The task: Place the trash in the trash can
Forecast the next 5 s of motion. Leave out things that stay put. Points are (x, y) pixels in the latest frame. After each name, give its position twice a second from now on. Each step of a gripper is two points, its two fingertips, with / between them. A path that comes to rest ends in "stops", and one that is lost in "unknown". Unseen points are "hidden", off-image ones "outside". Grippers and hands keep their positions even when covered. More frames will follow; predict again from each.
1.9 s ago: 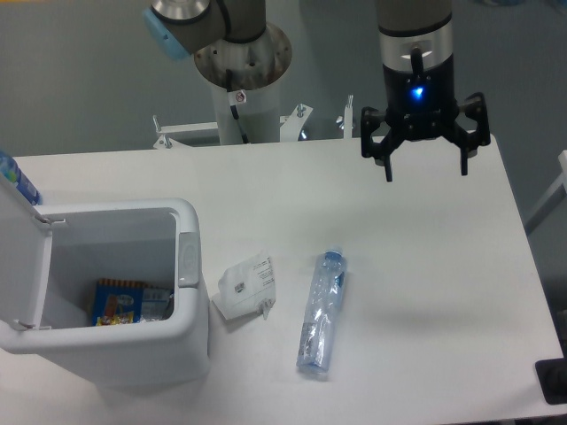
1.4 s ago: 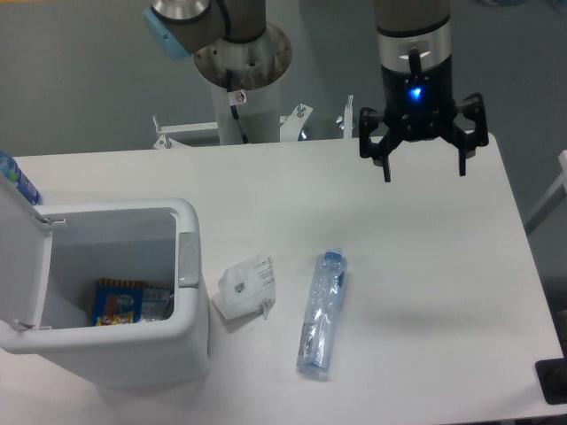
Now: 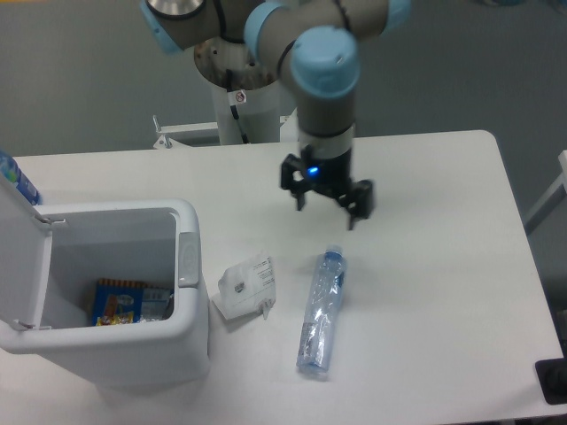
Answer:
white plastic wrapper: (245, 288) (245, 288) (245, 288) (245, 290) (247, 294) (264, 290) (309, 282) (344, 269) (378, 256) (291, 271) (190, 291)
gripper: (349, 226)/(302, 208) (275, 250)/(239, 222) (261, 273)/(226, 247) (260, 281)/(224, 256) (247, 277)/(241, 273) (272, 266)/(272, 266) (320, 254)/(320, 254) (398, 224)/(398, 224) (395, 218)/(395, 218) (226, 238)/(226, 238) (136, 255)/(95, 234)

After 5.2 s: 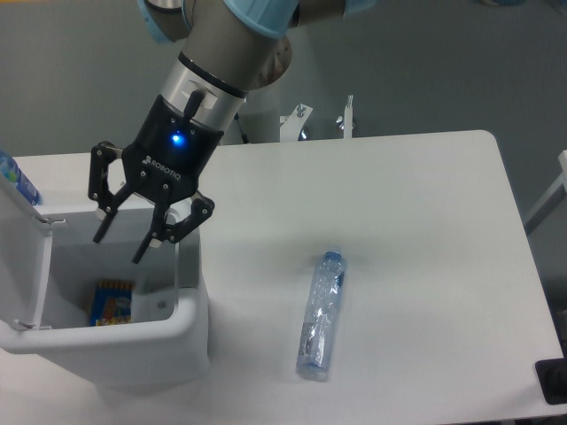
clear plastic bottle: (322, 313) (322, 313) (322, 313) (322, 313) (322, 313) (322, 313) (322, 313) (324, 312) (328, 310) (343, 309) (343, 300)
gripper: (154, 259)/(84, 222) (207, 275)/(131, 246) (347, 295)/(274, 295) (394, 304)/(331, 304) (364, 340)/(312, 332) (343, 348)/(294, 338) (338, 357)/(290, 347) (328, 358)/(295, 351) (330, 359)/(297, 352) (365, 357)/(326, 351) (392, 349)/(339, 347)

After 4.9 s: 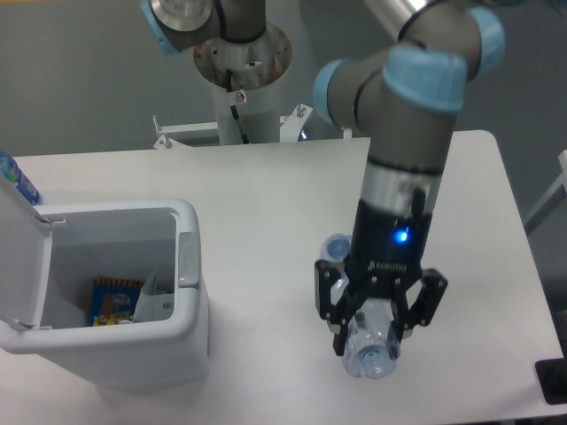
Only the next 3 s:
white plastic wrapper: (154, 302) (154, 302) hidden (131, 311) stops
clear plastic bottle: (355, 305) (299, 280) (151, 283) (158, 290) (157, 306) stops
gripper: (388, 352)/(339, 348) (332, 313)/(272, 308) (175, 327)/(110, 313) (136, 346)/(46, 319) (222, 332)/(128, 311) (423, 294)/(334, 304) (519, 214)/(436, 217)

